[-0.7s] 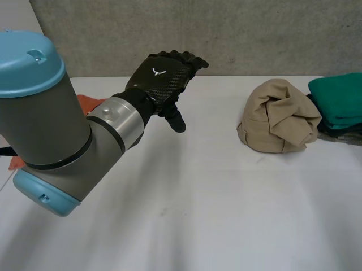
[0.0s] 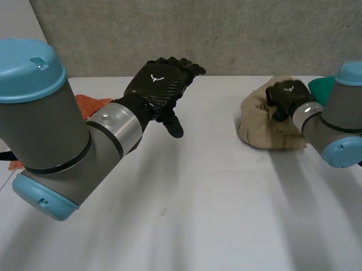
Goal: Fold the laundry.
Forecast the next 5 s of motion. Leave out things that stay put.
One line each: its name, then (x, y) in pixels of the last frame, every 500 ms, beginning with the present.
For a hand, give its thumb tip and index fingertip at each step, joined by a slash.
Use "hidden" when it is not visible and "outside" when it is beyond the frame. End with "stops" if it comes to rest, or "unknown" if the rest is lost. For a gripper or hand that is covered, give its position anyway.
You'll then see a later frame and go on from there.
khaki shorts: (275, 115) (230, 144) (191, 143) (161, 99) (172, 124) (183, 150) (196, 155) (214, 129) (198, 120) (184, 89) (195, 125)
left black robot hand: (178, 134)/(204, 72) (155, 134)/(176, 75) (141, 113)/(157, 65) (143, 59)/(149, 37) (133, 92)/(143, 66) (123, 125)/(137, 94) (118, 133)/(132, 105) (120, 104)/(128, 89) (110, 94)/(116, 81) (103, 86)/(109, 78) (116, 105)/(125, 94)
right black robot hand: (276, 118)/(270, 103) (260, 137)/(244, 100) (257, 156)/(236, 106) (276, 174)/(252, 124) (249, 175)/(223, 124) (223, 176)/(194, 124) (230, 155)/(205, 113) (286, 102)/(276, 86) (280, 103)/(270, 92) (255, 80)/(245, 68) (266, 119)/(258, 105)

